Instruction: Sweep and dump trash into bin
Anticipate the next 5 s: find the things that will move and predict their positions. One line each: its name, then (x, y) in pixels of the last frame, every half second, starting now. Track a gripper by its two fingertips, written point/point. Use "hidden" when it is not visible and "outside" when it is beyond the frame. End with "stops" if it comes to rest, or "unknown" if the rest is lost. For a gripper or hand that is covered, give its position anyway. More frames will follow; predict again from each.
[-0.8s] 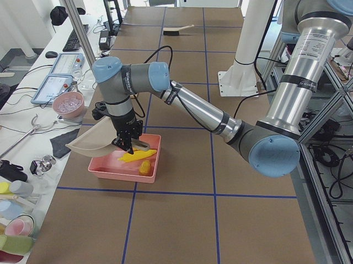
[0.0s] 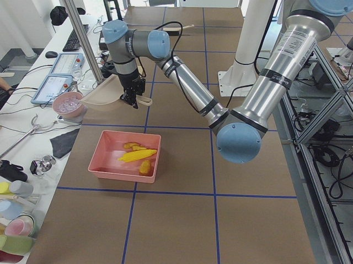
beige dustpan: (109, 96) (130, 89) (150, 82) (164, 83) (172, 90) (176, 94) (178, 95) stops
robot's left gripper: (136, 109)/(140, 104) (153, 94)/(157, 91) (166, 91)/(171, 89) (176, 95)/(181, 94) (176, 105)/(181, 105) (176, 110)/(180, 109) (178, 107)/(182, 107) (178, 108)/(183, 108) (173, 107)/(187, 106) (172, 105)/(186, 104) (155, 103)/(170, 99)

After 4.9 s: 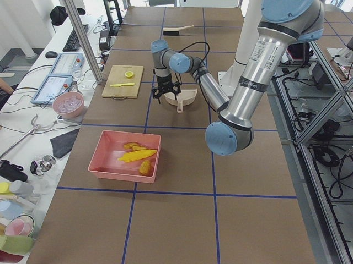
robot's left gripper: (160, 103)/(175, 100) (142, 108)/(156, 100) (128, 127)/(141, 115) (127, 178)/(136, 159) (142, 197)/(145, 176) (143, 197)/(146, 177) (143, 196)/(147, 176) (144, 196)/(147, 176) stops

